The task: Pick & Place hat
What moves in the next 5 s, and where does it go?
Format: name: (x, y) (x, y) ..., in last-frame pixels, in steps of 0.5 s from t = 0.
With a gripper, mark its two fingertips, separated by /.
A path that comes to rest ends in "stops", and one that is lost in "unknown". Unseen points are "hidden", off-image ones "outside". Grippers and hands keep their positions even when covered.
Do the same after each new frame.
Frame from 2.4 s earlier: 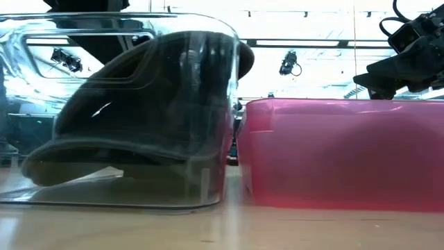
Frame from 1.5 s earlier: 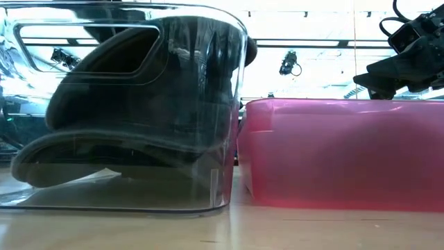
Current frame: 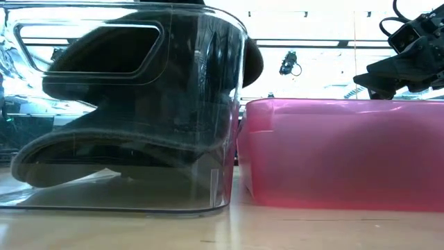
black baseball cap: (154, 67) (133, 67) (117, 67) (122, 67) (129, 68) (128, 74) (127, 79) stops
black baseball cap: (122, 139) (104, 137) (91, 135) (94, 135) (98, 136) stops
clear plastic bin: (117, 108) (106, 107) (98, 106) (101, 106) (106, 107) (104, 107) stops
left gripper: (158, 56)/(169, 53) (158, 56)/(169, 53) (159, 56)/(170, 53) (162, 56)/(175, 53) (159, 52)/(186, 49) (152, 30)/(187, 31) (144, 8)/(188, 13) (119, 31)/(161, 27) (78, 55)/(111, 45) (45, 69)/(73, 61) (68, 78)/(94, 62)

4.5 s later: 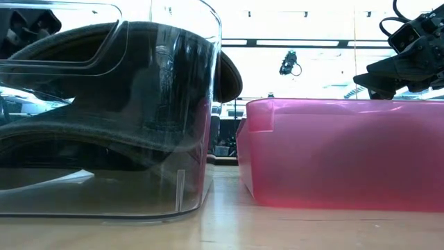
left gripper: (45, 69)/(73, 61) (68, 78)/(94, 62) (71, 79)/(96, 63) (74, 77)/(99, 62) (68, 73)/(91, 58) (64, 82)/(89, 66) (66, 88)/(90, 71) stops

